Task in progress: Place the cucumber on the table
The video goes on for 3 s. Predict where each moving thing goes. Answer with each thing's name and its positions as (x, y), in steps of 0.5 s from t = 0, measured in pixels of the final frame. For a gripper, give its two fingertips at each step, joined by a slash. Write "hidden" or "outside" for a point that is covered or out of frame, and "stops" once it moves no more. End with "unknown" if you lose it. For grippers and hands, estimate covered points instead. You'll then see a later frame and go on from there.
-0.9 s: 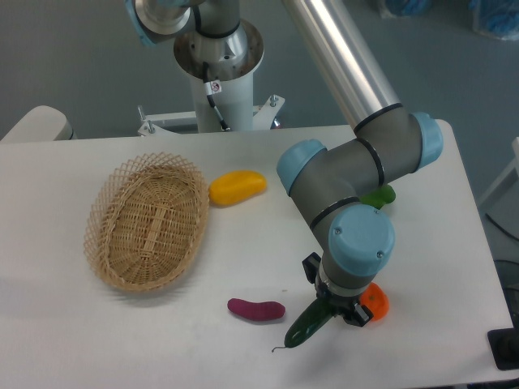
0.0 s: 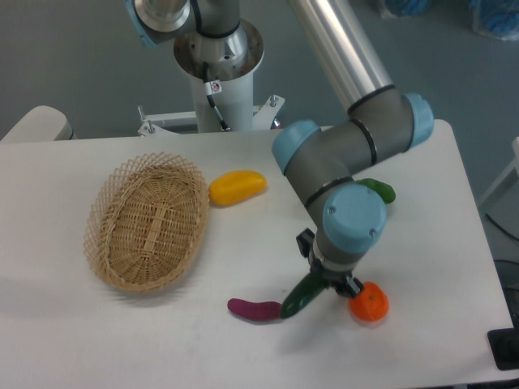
dark green cucumber: (307, 291) (294, 274) (281, 258) (269, 240) (257, 221) (252, 213) (252, 212)
gripper: (326, 281)/(318, 272) (308, 252)/(301, 245) (297, 244)/(287, 237) (300, 242)/(267, 217) (331, 268)/(294, 242) (354, 299)/(315, 270) (364, 318)/(327, 283)

